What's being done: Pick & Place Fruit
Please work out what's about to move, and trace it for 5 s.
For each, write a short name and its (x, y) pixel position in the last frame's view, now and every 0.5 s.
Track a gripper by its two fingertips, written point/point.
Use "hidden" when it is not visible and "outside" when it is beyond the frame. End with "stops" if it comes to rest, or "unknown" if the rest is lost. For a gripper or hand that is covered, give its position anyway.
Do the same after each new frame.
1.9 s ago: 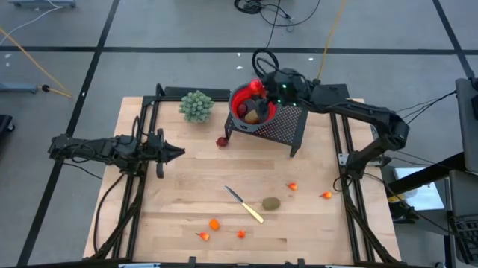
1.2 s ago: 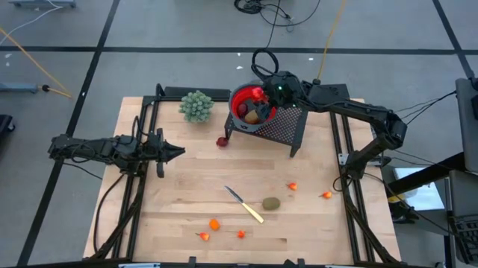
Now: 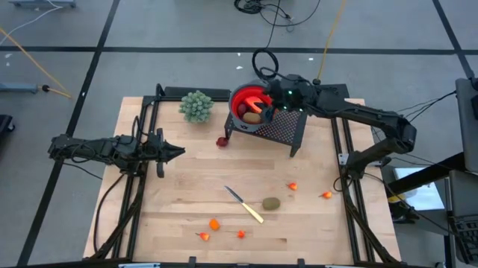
robot's right gripper: (255, 103)/(261, 94) (258, 110)/(259, 108) (259, 140)/(259, 140) (266, 177)/(266, 177) (272, 195)/(272, 195) (273, 209)/(273, 209) (272, 211)/(272, 211) (271, 209)/(271, 209) (270, 206)/(270, 206) (269, 204)/(269, 201) (268, 207)/(268, 193)

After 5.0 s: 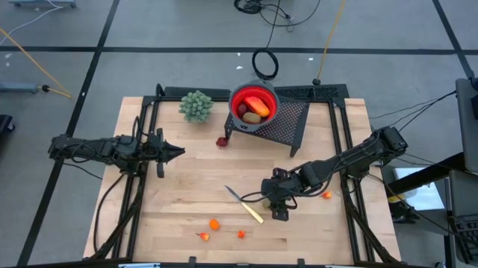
brown kiwi: (271, 203) (271, 203) (271, 203) (271, 203) (271, 204) (270, 203) (264, 198) (263, 179) (265, 169) (274, 176) (290, 183)
robot's right gripper: (268, 207)/(268, 193) (269, 210)/(270, 193) (269, 211)/(268, 195) (270, 211)/(269, 195) (267, 212)/(266, 196) (268, 210)/(267, 198) (261, 206)/(259, 196) (259, 179)/(257, 168) (261, 174)/(258, 163) (273, 183)/(268, 168) (297, 195)/(295, 179)

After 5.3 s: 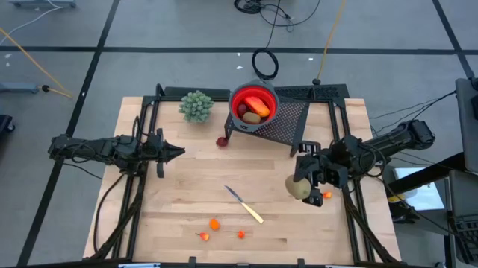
brown kiwi: (298, 187) (285, 156) (273, 126) (264, 103) (259, 95) (252, 102) (252, 102) (250, 104) (247, 107) stops
robot's right gripper: (298, 196)/(297, 181) (284, 165)/(285, 148) (266, 124)/(271, 112) (260, 101)/(266, 91) (251, 99)/(257, 90) (244, 106)/(249, 97) (245, 107)/(250, 99) (246, 109)/(250, 101) (246, 110)/(251, 101) (251, 103)/(255, 94) (266, 104)/(267, 101)

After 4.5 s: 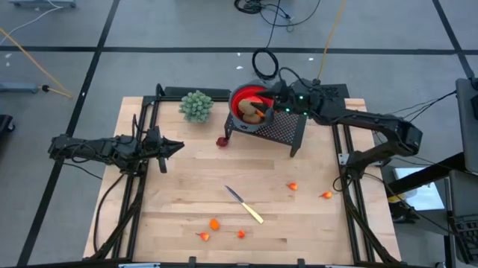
robot's left gripper: (185, 144)/(185, 145) (185, 144)/(185, 145) (185, 144)/(185, 145) (185, 142)/(185, 143) (189, 139)/(189, 140) (203, 141)/(203, 142) (212, 139)/(212, 140) (217, 143)/(217, 144) (217, 142)/(218, 144) (220, 138)/(225, 145) (220, 143)/(226, 153)
robot's right gripper: (251, 103)/(255, 94) (266, 104)/(267, 101) (277, 113)/(277, 113) (292, 126)/(292, 126) (303, 132)/(303, 132) (305, 139)/(305, 139) stops

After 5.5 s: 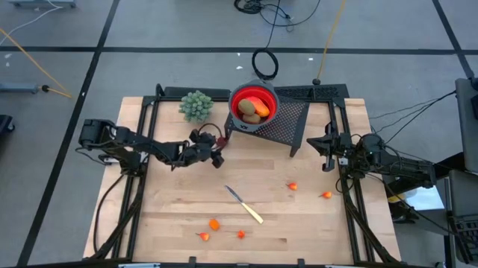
dark red plum: (222, 142) (222, 143) (223, 144) (223, 144) (223, 143) (223, 142) (219, 145) (217, 146) (212, 144) (207, 135) (203, 126)
robot's left gripper: (217, 137)/(225, 146) (219, 136)/(229, 146) (222, 138)/(231, 150) (222, 137)/(231, 149) (224, 139)/(230, 147) (224, 138)/(230, 145) (221, 141)/(226, 149) (222, 142)/(224, 150) (215, 138)/(214, 148) (212, 133)/(210, 141) (203, 117)/(202, 116)

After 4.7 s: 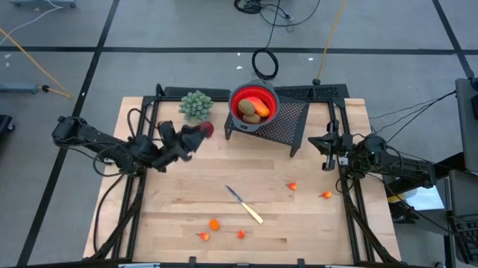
dark red plum: (205, 130) (201, 123) (200, 120) (206, 124) (212, 127) (220, 127) (238, 114) (257, 98) (258, 96) (257, 100) (256, 105)
robot's left gripper: (209, 123)/(209, 128) (201, 115)/(199, 112) (201, 115)/(199, 112) (201, 115)/(199, 112) (213, 122)/(213, 122) (219, 124)/(224, 129) (240, 108)/(248, 117) (257, 91)/(265, 100) (259, 90)/(266, 98) (262, 99)/(268, 107) (260, 106)/(266, 115)

